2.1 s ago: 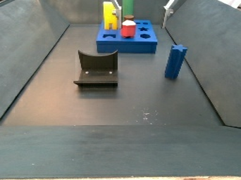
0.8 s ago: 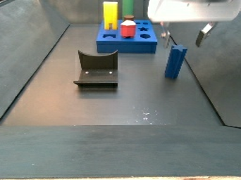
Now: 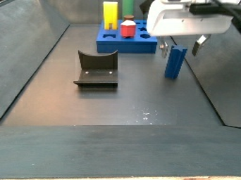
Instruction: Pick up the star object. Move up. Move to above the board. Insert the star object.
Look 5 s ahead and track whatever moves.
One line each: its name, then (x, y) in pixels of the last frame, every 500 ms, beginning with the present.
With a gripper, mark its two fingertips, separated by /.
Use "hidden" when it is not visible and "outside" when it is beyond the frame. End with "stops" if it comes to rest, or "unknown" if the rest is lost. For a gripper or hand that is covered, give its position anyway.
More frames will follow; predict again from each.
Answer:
blue star peg: (176, 62) (176, 62) (180, 62) (178, 60) (179, 53) (187, 39) (197, 23) (203, 5) (205, 1) stops
gripper: (165, 58)/(191, 56) (164, 59)/(190, 57) (171, 58)/(182, 57) (170, 57)/(181, 56) (171, 49)/(182, 49) (179, 35)/(192, 34) (189, 15)/(202, 14) outside outside stops

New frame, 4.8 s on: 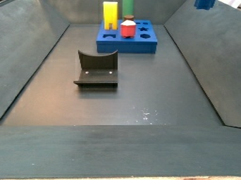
blue star peg: (206, 0) (206, 0) (206, 0) (206, 0) (206, 0) (206, 0) hidden hidden hidden hidden (145, 6)

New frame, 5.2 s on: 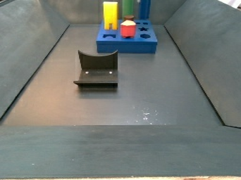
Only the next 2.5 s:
blue star peg: (145, 6) (145, 10) (145, 15) (145, 17) stops
gripper: (139, 3)/(147, 2) (138, 10)/(146, 9) (139, 13)/(146, 11) (139, 14)/(146, 12) stops

